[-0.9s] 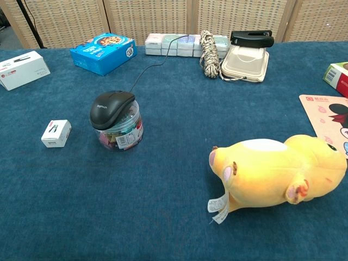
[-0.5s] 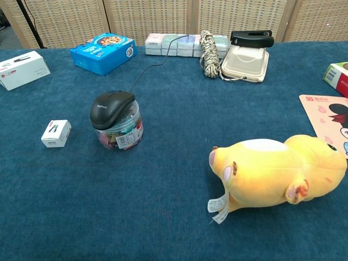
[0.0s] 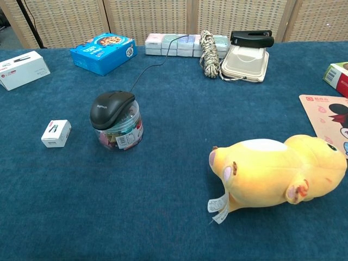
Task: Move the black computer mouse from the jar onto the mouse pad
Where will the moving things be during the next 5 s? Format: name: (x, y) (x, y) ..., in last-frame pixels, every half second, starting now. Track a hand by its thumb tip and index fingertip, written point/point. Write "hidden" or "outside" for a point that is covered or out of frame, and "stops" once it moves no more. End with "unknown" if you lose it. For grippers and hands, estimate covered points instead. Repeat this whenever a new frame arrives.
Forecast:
black computer mouse: (111, 109) (111, 109) (111, 109) (111, 109) (111, 109) (113, 110) (120, 110) (122, 107) (134, 94) (240, 65) hidden
five-fingered robot hand: outside (210, 64)/(154, 9) (161, 97)/(104, 59) (140, 116)/(90, 89) (130, 123)/(83, 98) (128, 128)/(89, 106) (131, 129)/(103, 113) (133, 126)/(104, 110) (146, 114)/(117, 97) (251, 85)/(224, 69) outside

